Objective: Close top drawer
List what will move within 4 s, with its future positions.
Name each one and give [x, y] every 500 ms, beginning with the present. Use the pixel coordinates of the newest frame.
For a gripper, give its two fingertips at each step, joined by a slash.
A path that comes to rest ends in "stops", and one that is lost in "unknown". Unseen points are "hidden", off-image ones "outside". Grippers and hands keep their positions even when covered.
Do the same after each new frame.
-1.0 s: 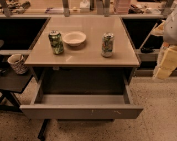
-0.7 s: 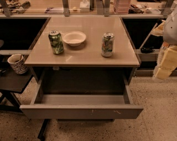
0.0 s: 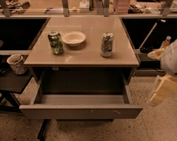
robot gripper with yellow fingers: [147, 55]/[149, 104] [145, 81]/[141, 131] [136, 103]/[134, 140] [129, 116]/[131, 140] [132, 120]/[135, 140] [134, 123]/[138, 140] [136, 126]/[140, 140] [139, 127]/[144, 140] [145, 127]/[148, 140]

